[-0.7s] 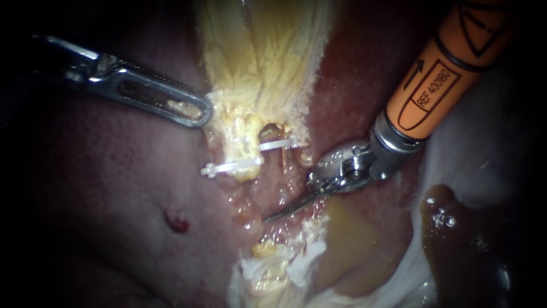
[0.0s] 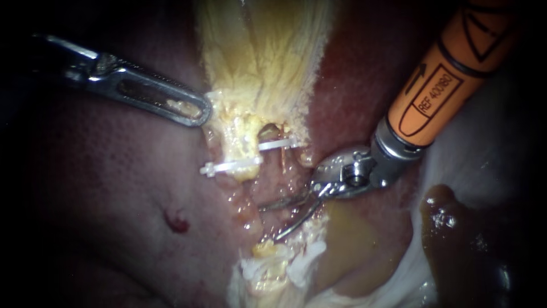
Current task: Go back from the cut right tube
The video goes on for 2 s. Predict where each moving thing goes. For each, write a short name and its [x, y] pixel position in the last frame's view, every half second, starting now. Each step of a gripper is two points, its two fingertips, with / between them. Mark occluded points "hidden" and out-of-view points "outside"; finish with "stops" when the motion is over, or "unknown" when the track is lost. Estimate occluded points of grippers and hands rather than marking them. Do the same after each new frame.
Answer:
yellow gallbladder with clipped tubes: [262, 75] [262, 75] [262, 75] [265, 77] [272, 79]
left gripper (forceps): [211, 112]/[209, 117] [210, 111]/[207, 116] [209, 110]/[207, 115] [221, 113]/[218, 119] [243, 120]/[241, 126]
right gripper (curved scissors): [258, 209]/[272, 240] [279, 189]/[286, 228] [330, 158]/[335, 205] [352, 148]/[357, 196] [353, 148]/[358, 196]

